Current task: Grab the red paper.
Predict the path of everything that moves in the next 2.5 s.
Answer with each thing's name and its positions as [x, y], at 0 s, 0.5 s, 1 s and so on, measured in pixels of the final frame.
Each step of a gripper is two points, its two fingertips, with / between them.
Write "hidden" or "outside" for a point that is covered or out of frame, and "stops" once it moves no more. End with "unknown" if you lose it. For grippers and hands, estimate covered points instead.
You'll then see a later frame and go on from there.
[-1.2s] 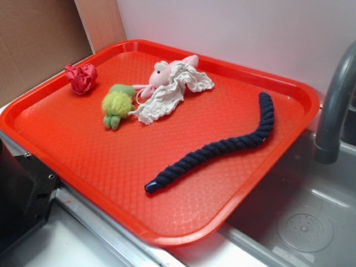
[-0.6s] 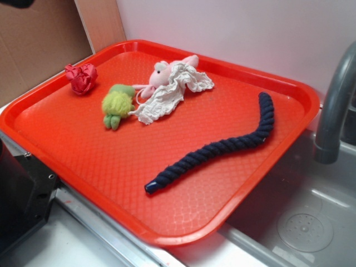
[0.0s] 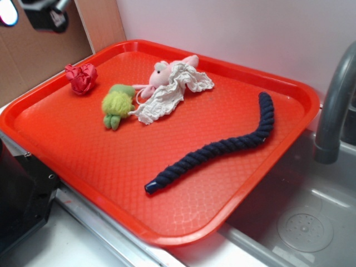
robot's right gripper: [14, 26]/[55, 30] [28, 48]/[68, 52] [46, 68]/[83, 73] [60, 78]/[94, 84] [69, 76]/[101, 83] [77, 77]/[100, 82]

